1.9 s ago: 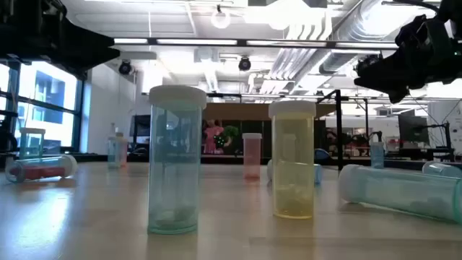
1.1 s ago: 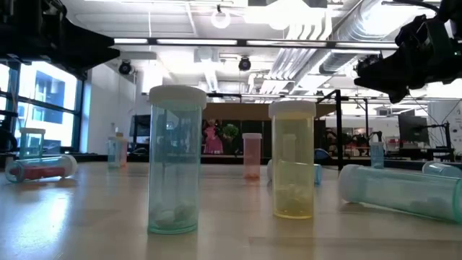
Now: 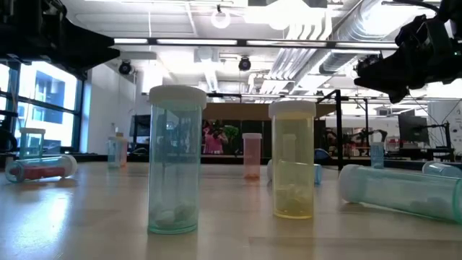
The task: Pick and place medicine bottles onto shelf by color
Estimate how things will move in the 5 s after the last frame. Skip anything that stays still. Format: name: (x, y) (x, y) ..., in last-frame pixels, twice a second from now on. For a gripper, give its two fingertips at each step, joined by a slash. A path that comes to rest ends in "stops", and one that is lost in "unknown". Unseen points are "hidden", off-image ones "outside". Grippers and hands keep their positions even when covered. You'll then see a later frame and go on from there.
robot's right gripper: (356, 76)/(353, 84) (356, 76)/(353, 84) (356, 76)/(353, 84) (356, 76)/(353, 84) (356, 76)/(353, 84) (356, 76)/(353, 84) (356, 76)/(353, 84) (356, 76)/(353, 84) (356, 76)/(353, 84) (356, 76)/(354, 84) (355, 61)/(352, 70)

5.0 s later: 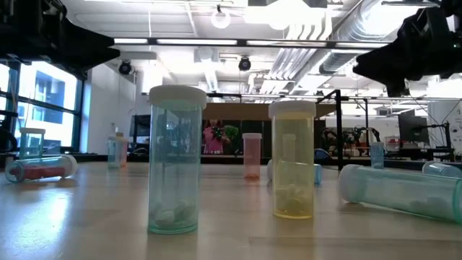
robot's right gripper: (355, 61)/(352, 70) (362, 15)/(357, 26) (361, 22)/(363, 30) (365, 38)/(371, 44) (371, 71)/(379, 75) (387, 97)/(400, 101) (377, 109)/(384, 111) (377, 127)/(384, 127) (375, 139)/(384, 137) (372, 149)/(381, 145) (375, 153)/(382, 149)

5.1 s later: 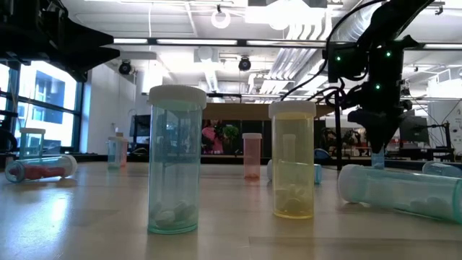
blue pill bottle: (378, 156) (378, 155) (382, 150) (349, 114) (306, 61) (305, 44) (304, 64) (299, 95) (299, 99) (300, 102) hidden
robot's right gripper: (376, 153)/(381, 150) (378, 152)/(383, 150) (381, 141)/(385, 140) (346, 100)/(350, 103) (303, 52)/(308, 55) (306, 35)/(310, 38) (302, 63)/(307, 64) (298, 93)/(302, 93) (299, 98)/(303, 98) stops

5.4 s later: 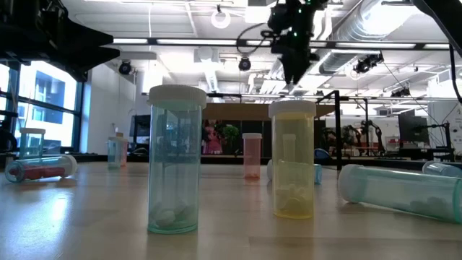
robot's left gripper: (119, 52)/(113, 40) (120, 53)/(114, 41) (120, 63)/(113, 48) (117, 52)/(107, 38) (99, 80)/(87, 61) (94, 103)/(80, 90) (62, 105)/(48, 92) (43, 126)/(24, 120) (41, 138)/(22, 137) (41, 140)/(26, 140) (40, 140)/(31, 140)
robot's right gripper: (287, 82)/(294, 83) (285, 50)/(291, 52) (299, 33)/(305, 38) (308, 45)/(314, 50) (297, 46)/(303, 51) stops

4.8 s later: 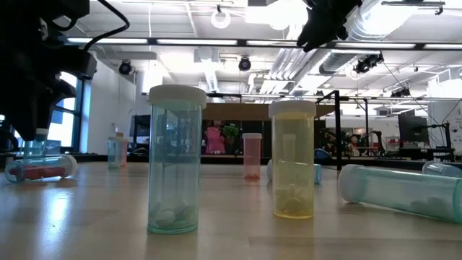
green pill bottle: (35, 148) (49, 136) (116, 81) (177, 43) (202, 40) (198, 78) hidden hidden hidden hidden hidden
robot's left gripper: (39, 140)/(29, 140) (42, 137)/(32, 137) (130, 68)/(125, 65) (177, 24)/(177, 25) (198, 36)/(199, 38) (195, 74)/(196, 74) (192, 82)/(193, 81) (191, 94)/(193, 93) (191, 96)/(193, 95) (191, 97)/(193, 95) (194, 84)/(196, 82)

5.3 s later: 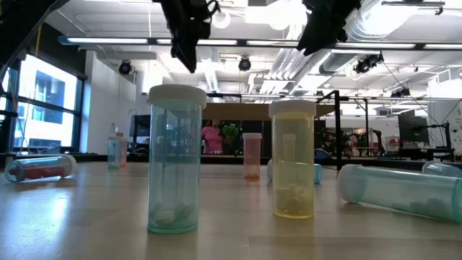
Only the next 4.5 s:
robot's left gripper: (193, 70)/(195, 67) (209, 44)/(207, 33) (207, 48)/(205, 37) (210, 59)/(206, 48) (207, 70)/(205, 62) (191, 90)/(188, 82) stops
robot's right gripper: (299, 52)/(305, 57) (303, 51)/(308, 56) (303, 80)/(306, 84) (303, 82)/(300, 88) (303, 87)/(300, 95) (290, 114)/(286, 119) (285, 133)/(282, 135) (282, 144)/(279, 146) (281, 143)/(278, 145) (281, 135)/(279, 137)

